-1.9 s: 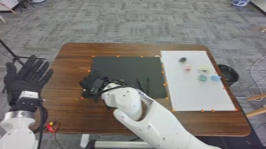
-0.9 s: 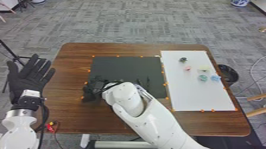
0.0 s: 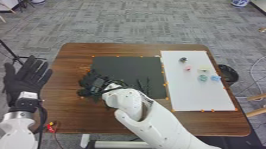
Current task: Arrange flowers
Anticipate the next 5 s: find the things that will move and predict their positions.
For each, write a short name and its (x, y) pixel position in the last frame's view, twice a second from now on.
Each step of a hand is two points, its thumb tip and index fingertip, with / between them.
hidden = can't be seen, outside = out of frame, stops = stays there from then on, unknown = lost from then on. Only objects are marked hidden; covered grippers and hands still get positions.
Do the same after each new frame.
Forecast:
pale teal flower: (202, 78) hidden hidden (202, 78) (202, 78) (202, 78) (202, 80) (200, 78) (169, 67) (127, 60) (104, 69)
left robot hand: (7, 64)/(33, 56) (5, 67)/(29, 59) (2, 71)/(26, 62) (1, 74)/(25, 65) (1, 74)/(25, 66) (2, 74)/(26, 65) (4, 74)/(27, 65) (4, 74)/(27, 66) (10, 73)/(32, 65) (19, 69)/(39, 62) (24, 64)/(45, 57)
right robot hand: (79, 93)/(80, 82) (126, 74)/(129, 65) (172, 56)/(177, 49) (200, 70)/(207, 63) (205, 79)/(213, 70) (201, 82)/(208, 72) (200, 84)/(203, 76) (200, 80)/(202, 75) (170, 69)/(171, 64) (129, 62)/(129, 57) (107, 71)/(104, 64)

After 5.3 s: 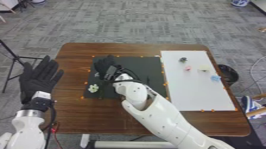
left robot hand: (27, 63)/(47, 57) (29, 62)/(49, 55) (31, 62)/(51, 55) (31, 62)/(51, 54) (31, 62)/(50, 55) (29, 64)/(49, 56) (30, 64)/(49, 56) (30, 64)/(50, 56) (31, 64)/(51, 56) (32, 63)/(52, 56) (37, 60)/(56, 54)
right robot hand: (101, 77)/(97, 70) (103, 77)/(99, 71) (104, 78)/(101, 71) (104, 78)/(101, 71) (104, 78)/(101, 71) (104, 79)/(104, 71) (103, 82)/(103, 73) (103, 82)/(101, 73) (102, 82)/(99, 72) (101, 80)/(99, 69) (106, 71)/(106, 59)

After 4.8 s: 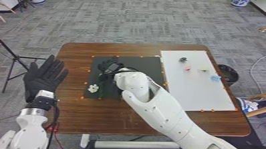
blue flower: (215, 78) (215, 78) (215, 78) hidden hidden hidden hidden hidden hidden hidden (111, 77)
left robot hand: (33, 63)/(52, 56) (44, 55)/(61, 51) (42, 49)/(59, 43) (52, 45)/(68, 40) (54, 43)/(70, 38) (54, 44)/(69, 39) (52, 46)/(68, 40) (53, 48)/(69, 43) (55, 50)/(70, 46) (57, 52)/(71, 49) (60, 48)/(74, 46)
right robot hand: (101, 79)/(99, 67) (115, 60)/(116, 46) (158, 61)/(162, 50) (194, 72)/(200, 63) (207, 79)/(215, 69) (212, 83)/(215, 77) (212, 84)/(213, 79) (181, 81)/(181, 76) (150, 78)/(148, 73) (118, 74)/(116, 69) (113, 78)/(110, 72)

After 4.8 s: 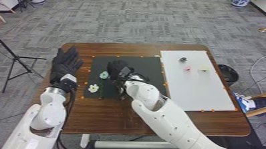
blue flower: (111, 77) hidden hidden (115, 78) hidden (117, 79) stops
left robot hand: (60, 49)/(74, 46) (60, 48)/(74, 45) (54, 48)/(69, 44) (57, 46)/(71, 43) (55, 47)/(70, 43) (54, 48)/(69, 44) (52, 48)/(68, 44) (50, 49)/(66, 44) (51, 48)/(67, 44) stops
right robot hand: (113, 79)/(109, 72) (113, 78)/(110, 72) (115, 80)/(112, 73) (115, 81)/(112, 73) (116, 82)/(112, 73) (115, 79)/(113, 68) (141, 65)/(142, 53) (173, 62)/(175, 52) (184, 68)/(185, 60) (187, 72)/(187, 66) (184, 73)/(183, 67)

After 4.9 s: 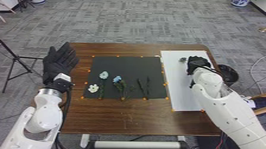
pink flower: hidden hidden (133, 69) (130, 74) (127, 80) stops
right robot hand: (189, 73)/(189, 67) (162, 72)/(160, 66) (134, 71)/(132, 65) (131, 76)/(129, 70) (128, 81)/(126, 74) (133, 75)/(132, 67) (137, 69)/(139, 60) (141, 63)/(145, 53) (174, 60)/(176, 53) (201, 64)/(199, 59) (204, 74)/(202, 69)

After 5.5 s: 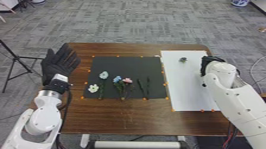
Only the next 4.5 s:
large cream flower: hidden hidden (153, 67) (143, 72) (142, 75) (144, 78) stops
left robot hand: (50, 50)/(66, 44) (53, 50)/(68, 45) (55, 51)/(70, 46) (55, 51)/(71, 46) (54, 51)/(70, 46) (53, 51)/(70, 46) (55, 50)/(71, 45) (57, 49)/(73, 45) (59, 49)/(74, 45) (57, 49)/(72, 44)
right robot hand: (203, 75)/(202, 70) (177, 69)/(175, 63) (156, 68)/(154, 62) (146, 73)/(143, 67) (145, 75)/(141, 69) (149, 73)/(147, 67) (155, 66)/(155, 58) (166, 64)/(166, 55) (175, 64)/(176, 55) (180, 66)/(179, 59)

